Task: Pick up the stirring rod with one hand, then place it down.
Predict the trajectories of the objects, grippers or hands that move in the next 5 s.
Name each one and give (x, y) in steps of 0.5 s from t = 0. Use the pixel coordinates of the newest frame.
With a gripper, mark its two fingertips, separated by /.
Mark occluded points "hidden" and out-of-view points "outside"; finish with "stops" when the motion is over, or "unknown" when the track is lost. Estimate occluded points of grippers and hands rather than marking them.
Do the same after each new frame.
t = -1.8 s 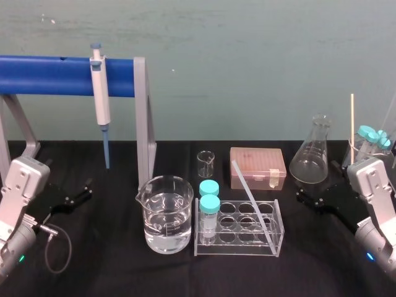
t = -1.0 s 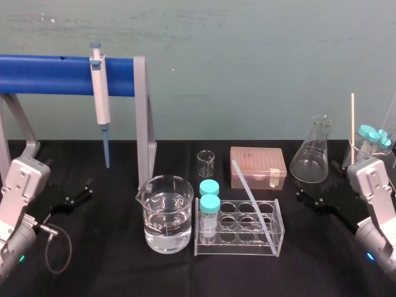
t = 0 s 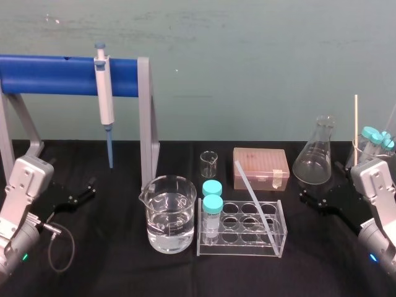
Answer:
white stirring rod: (258, 208) (258, 208) (258, 208) (258, 208) (258, 208) (258, 208) (258, 208) (258, 208) (259, 203) (268, 183) (280, 160)
robot's right gripper: (299, 182)/(333, 165) (300, 177)/(334, 161) (272, 161)/(301, 149) (234, 179)/(259, 159) (226, 191)/(250, 171) (226, 194)/(249, 173) (229, 190)/(245, 175) (237, 185)/(241, 181) (239, 182)/(242, 180) (255, 170)/(258, 168) (267, 156)/(269, 155)

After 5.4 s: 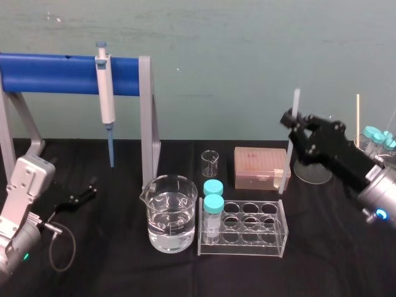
white stirring rod: (289, 141) (292, 134) (295, 127) (296, 124) (296, 125) (294, 125) (289, 128) (283, 140) (277, 152) (274, 164) (272, 176)
robot's right gripper: (282, 114)/(285, 112) (289, 93)/(292, 91) (289, 93)/(292, 91) (291, 95)/(293, 93) (291, 95)/(293, 94) (289, 96)/(292, 94) (287, 98)/(290, 96) (287, 98)/(290, 96) (276, 121)/(279, 119) (269, 141)/(272, 139) (267, 151)/(269, 149)

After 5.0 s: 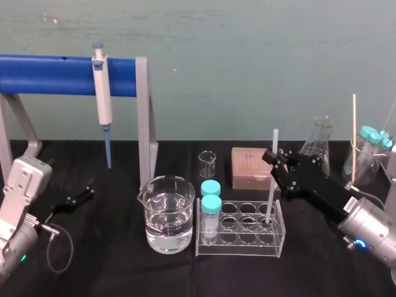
white stirring rod: (272, 176) (271, 186) (271, 194) (269, 198) (267, 200) (264, 202) (262, 204) (260, 207) stops
robot's right gripper: (267, 151)/(269, 149) (264, 163)/(266, 161) (263, 169)/(265, 167) (260, 175)/(263, 173) (260, 175)/(263, 173) (252, 178)/(266, 167) (252, 173)/(278, 156) (305, 168)/(338, 164) stops

